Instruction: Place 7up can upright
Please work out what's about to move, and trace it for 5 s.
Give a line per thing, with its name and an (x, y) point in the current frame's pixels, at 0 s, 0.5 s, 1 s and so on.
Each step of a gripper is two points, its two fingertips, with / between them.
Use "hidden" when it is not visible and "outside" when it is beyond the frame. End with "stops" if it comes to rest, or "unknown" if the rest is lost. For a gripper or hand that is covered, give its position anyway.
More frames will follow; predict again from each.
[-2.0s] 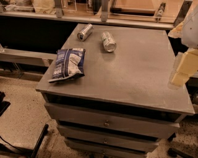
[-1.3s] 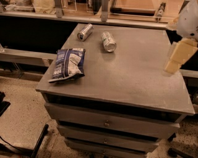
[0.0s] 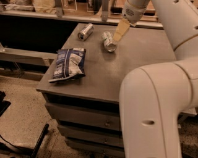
robot gripper with yellow fingers: (114, 43)/(129, 27) (109, 37)/(124, 22) (105, 35)/(121, 21) (97, 39)/(123, 27) (94, 38)/(123, 29) (92, 39)/(122, 31) (90, 40)/(121, 32) (91, 42)/(121, 33) (96, 43)/(118, 36) (101, 44)/(114, 39) (100, 40)/(112, 34)

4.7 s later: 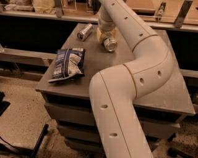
white and green 7up can: (109, 41) (108, 36) (110, 34) (114, 33) (115, 33) (114, 31) (113, 26) (112, 20) (115, 18) (120, 20) (130, 26)
robot gripper with yellow fingers: (101, 44)/(114, 39) (99, 38)/(111, 32) (100, 34)/(110, 28) (102, 31)/(111, 26) (102, 30)/(111, 25) (102, 29)/(110, 23) (101, 23)/(108, 16) (101, 16)/(107, 7) (105, 15)/(109, 4) (110, 16)/(115, 5) (121, 22)/(125, 11)

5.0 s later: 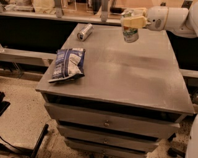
white and green 7up can: (130, 26) (134, 34) (131, 39) (127, 39) (126, 40) (126, 40) (126, 42) (126, 45) (125, 45) (124, 44) (124, 46)
robot gripper with yellow fingers: (121, 22)/(125, 11) (125, 29)/(130, 19) (122, 34)/(128, 25) (120, 34)/(126, 25) (119, 35)/(125, 26) (119, 36)/(125, 26) (119, 39)/(125, 28) (119, 42)/(125, 30) (118, 42)/(124, 30) (117, 42)/(123, 29) (118, 46)/(125, 28)

